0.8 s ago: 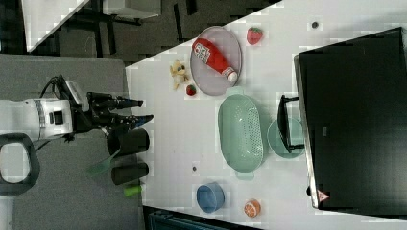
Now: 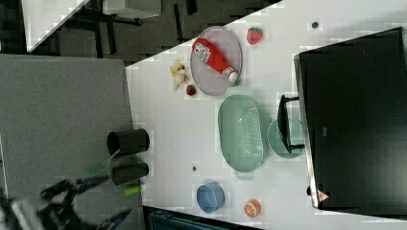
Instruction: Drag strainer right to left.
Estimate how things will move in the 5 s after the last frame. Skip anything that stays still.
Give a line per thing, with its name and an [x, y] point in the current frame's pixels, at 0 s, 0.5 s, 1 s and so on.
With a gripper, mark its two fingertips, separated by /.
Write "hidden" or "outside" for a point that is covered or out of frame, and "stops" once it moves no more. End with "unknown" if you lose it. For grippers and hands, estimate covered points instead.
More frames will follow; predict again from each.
green oval strainer: [241, 133] [241, 133] [241, 133] [241, 133] [241, 133] [237, 135] [225, 138] [213, 143] [204, 142] [195, 139] [182, 141]
robot gripper: [110, 177]/[132, 209] [163, 154]/[178, 184] [216, 131]/[224, 159] [235, 122]/[241, 147] [239, 121]/[244, 146] [236, 122]/[241, 146] [222, 126]/[225, 149] [208, 132]/[213, 154] [200, 130]/[203, 153] [192, 127]/[194, 149] [181, 131]/[183, 152]

